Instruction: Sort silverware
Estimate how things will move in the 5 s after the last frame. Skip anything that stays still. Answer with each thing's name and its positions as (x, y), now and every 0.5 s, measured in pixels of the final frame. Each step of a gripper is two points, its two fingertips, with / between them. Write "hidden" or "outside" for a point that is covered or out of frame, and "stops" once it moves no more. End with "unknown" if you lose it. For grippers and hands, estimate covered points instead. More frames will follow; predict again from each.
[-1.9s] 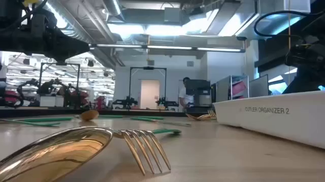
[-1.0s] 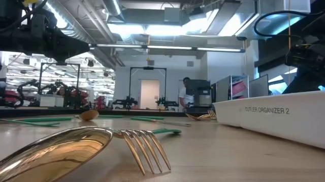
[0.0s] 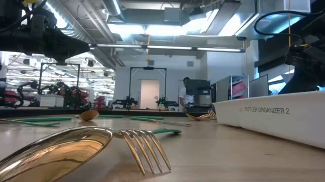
robot's left gripper: (90, 49)/(89, 46) (87, 22)/(85, 16) (85, 17)/(83, 11) outside (52, 11)/outside outside outside outside outside outside (131, 34)/(130, 34)
robot's right gripper: (279, 97)/(279, 99) (279, 97)/(279, 99) (256, 63)/(257, 67) (259, 36)/(261, 40) (255, 31)/(255, 36) (249, 39)/(250, 44) (248, 39)/(249, 43) stops

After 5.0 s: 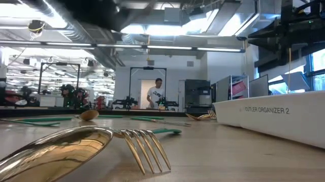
robot's left gripper: (131, 34)/(130, 34) outside (317, 38)/(316, 39) (321, 81)/(320, 83) (314, 107)/(311, 109) (320, 98)/(311, 107) (278, 16)/(278, 18) (192, 18)/(192, 17) (130, 56)/(128, 55) (123, 83)/(120, 83) (128, 107)/(108, 107)

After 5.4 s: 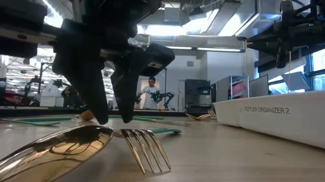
gold fork with green handle: (139, 144) (139, 144) (151, 127) (178, 98) (237, 46) (281, 42) (303, 81) (308, 81) hidden hidden hidden
robot's left gripper: (128, 121)/(109, 123) (131, 132)/(113, 136) (129, 140)/(120, 142) (147, 82)/(146, 82) (242, 14)/(242, 15) (312, 24)/(313, 25) (306, 88)/(305, 90) (303, 91)/(303, 93) (306, 89)/(306, 91) (314, 67)/(312, 79) (241, 19)/(244, 18)

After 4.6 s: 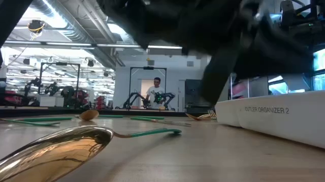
gold fork with green handle: (24, 123) (24, 123) (24, 123) (24, 123) (24, 123) (24, 123) (28, 123) (35, 116) (53, 85) (70, 53) (89, 39)
robot's left gripper: (314, 55)/(314, 65) (219, 24)/(220, 21) (69, 51)/(64, 48) (32, 76)/(26, 73) (18, 102)/(9, 101) (12, 117)/(2, 117) (8, 126)/outside (6, 125)/(6, 125) (29, 109)/(29, 109) (82, 62)/(82, 62) (119, 33)/(119, 33)
robot's right gripper: (247, 41)/(247, 46) (247, 38)/(247, 43) (247, 38)/(247, 43) (247, 38)/(247, 43) (247, 38)/(247, 43) (247, 38)/(247, 43) (247, 38)/(247, 43) (247, 38)/(247, 43) (247, 37)/(247, 42) (235, 29)/(236, 33) (218, 69)/(220, 70)

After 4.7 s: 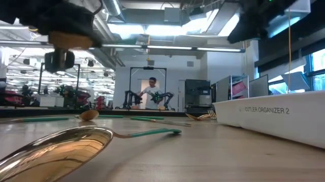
gold fork with green handle: (77, 41) (97, 38) (116, 35) (120, 34) (138, 23) (169, 6) (267, 14) (311, 67) (310, 81) (302, 81) hidden
robot's left gripper: (102, 44)/(103, 44) (124, 36)/(124, 36) (136, 37)/(136, 37) (136, 37)/(136, 36) (136, 37)/(136, 36) (168, 10)/(168, 9) (267, 11)/(268, 10) (310, 78)/(310, 77) (291, 89)/(292, 87) (290, 99)/(298, 84) outside
robot's right gripper: (226, 42)/(228, 44) (218, 83)/(220, 84) (217, 104)/(220, 105) (216, 111)/(220, 112) (214, 110)/(218, 111) (214, 111)/(218, 112) (215, 111)/(218, 112) (219, 111)/(222, 113) (219, 111)/(222, 113) (218, 111)/(221, 112) (215, 117)/(218, 118)

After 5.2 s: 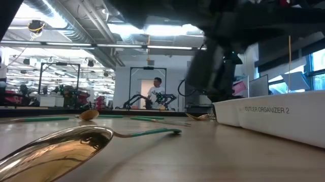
gold fork with green handle: (211, 115) (211, 115) (214, 115) (215, 92) (216, 69) (226, 39) (247, 30) (283, 66) hidden hidden hidden
robot's left gripper: outside (127, 66)/(133, 59) (109, 34)/(113, 30) (111, 33)/(114, 30) (84, 40)/(85, 40) (73, 56)/(74, 54) (96, 65)/(98, 60) (100, 65)/(103, 59) (99, 65)/(102, 60) (100, 65)/(103, 60) (101, 64)/(105, 58)
robot's right gripper: (215, 119)/(219, 120) (217, 121)/(220, 121) (218, 121)/(219, 121) (209, 101)/(209, 101) (205, 68)/(205, 68) (215, 33)/(215, 33) (243, 26)/(243, 26) (301, 68)/(301, 68) outside (316, 108)/(297, 106) (279, 62)/(264, 62)

